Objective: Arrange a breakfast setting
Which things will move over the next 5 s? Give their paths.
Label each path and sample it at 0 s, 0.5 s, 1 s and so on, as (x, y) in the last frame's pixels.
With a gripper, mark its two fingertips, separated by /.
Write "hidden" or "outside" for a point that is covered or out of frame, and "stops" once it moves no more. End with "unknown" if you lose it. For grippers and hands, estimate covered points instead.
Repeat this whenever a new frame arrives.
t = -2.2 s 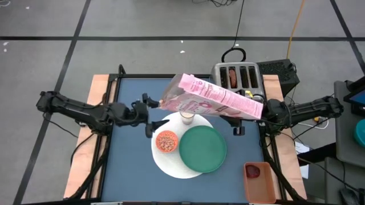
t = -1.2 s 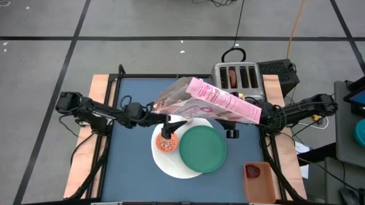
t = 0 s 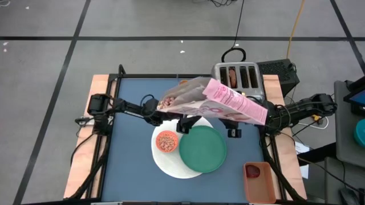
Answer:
pink cereal box: (211, 103) (208, 102) (203, 98) (202, 96) (201, 96) (201, 96) (201, 97) (201, 97) (201, 95) (199, 92) (195, 81)
robot's left gripper: (202, 97)/(200, 116) (201, 96)/(200, 115) (200, 96)/(201, 115) (200, 96)/(201, 114) (200, 99)/(201, 110) (200, 99)/(201, 110) (200, 99)/(201, 110) (200, 99)/(201, 110) (200, 100)/(201, 109) (199, 95)/(199, 104) (192, 84)/(193, 93)
robot's right gripper: (222, 118)/(221, 107) (218, 116)/(218, 105) (215, 113)/(215, 102) (214, 113)/(215, 103) (213, 113)/(214, 103) (213, 113)/(214, 103) (213, 113)/(214, 103) (213, 115)/(214, 102) (213, 116)/(214, 101) (219, 116)/(220, 101) (227, 116)/(227, 101)

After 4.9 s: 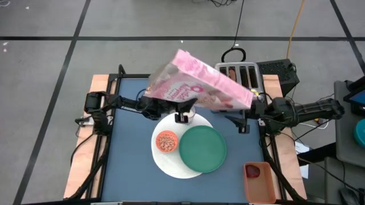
pink cereal box: (196, 84) (185, 66) (164, 53) (145, 54) (137, 65) (133, 72) (128, 76) (127, 78) (128, 79) stops
robot's left gripper: (194, 88)/(195, 97) (186, 73)/(189, 82) (162, 62)/(167, 70) (135, 61)/(140, 68) (133, 76)/(139, 80) (127, 80)/(133, 82) (122, 84)/(129, 86) (122, 87)/(128, 88) (123, 89)/(130, 90) stops

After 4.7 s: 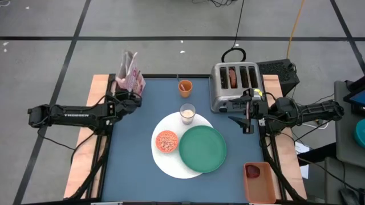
robot's left gripper: (126, 88)/(133, 90) (125, 89)/(132, 90) (126, 89)/(133, 90) (126, 91)/(133, 92) (126, 91)/(133, 92) (126, 91)/(132, 93) (126, 92)/(132, 93) (125, 92)/(132, 93) (121, 97)/(131, 98) stops

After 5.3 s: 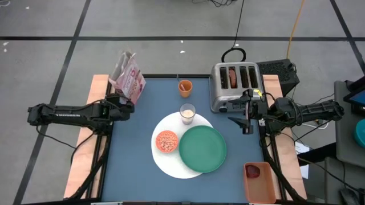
robot's left gripper: (118, 97)/(131, 99) (122, 105)/(134, 106) (130, 108)/(141, 111) (138, 110)/(146, 120) (151, 121)/(157, 133) (160, 115)/(163, 131) (160, 105)/(164, 120) (152, 106)/(155, 119) stops
robot's right gripper: (228, 116)/(228, 102) (228, 116)/(228, 102) (228, 116)/(228, 102) (228, 116)/(228, 102) (228, 116)/(228, 102) (228, 116)/(228, 102) (229, 116)/(229, 102) (229, 116)/(229, 101) (231, 90)/(237, 81) (243, 70)/(253, 67) (243, 65)/(254, 62)

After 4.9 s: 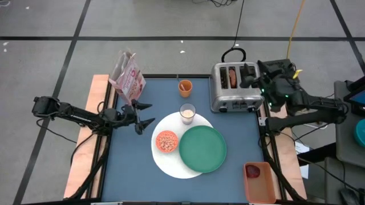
robot's right gripper: (245, 64)/(257, 61) (231, 69)/(241, 67) (227, 75)/(237, 73) (227, 78)/(237, 77) (228, 79)/(236, 77) (228, 79)/(234, 77) (228, 78)/(233, 77) stops

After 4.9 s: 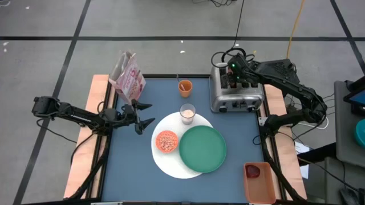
brown bagel half: (232, 79) (232, 78) (233, 75) (234, 71) (232, 73) (222, 92) (212, 112) (203, 130) (198, 141) (194, 148) (193, 150)
robot's right gripper: (229, 76)/(234, 75) (231, 76)/(233, 75) (234, 74)/(236, 73) (241, 67)/(243, 67) (238, 70)/(240, 69) (228, 85)/(229, 84) (217, 105)/(217, 104) (206, 125)/(206, 124) (197, 138)/(198, 136) (194, 143)/(195, 141) (192, 145)/(193, 144)

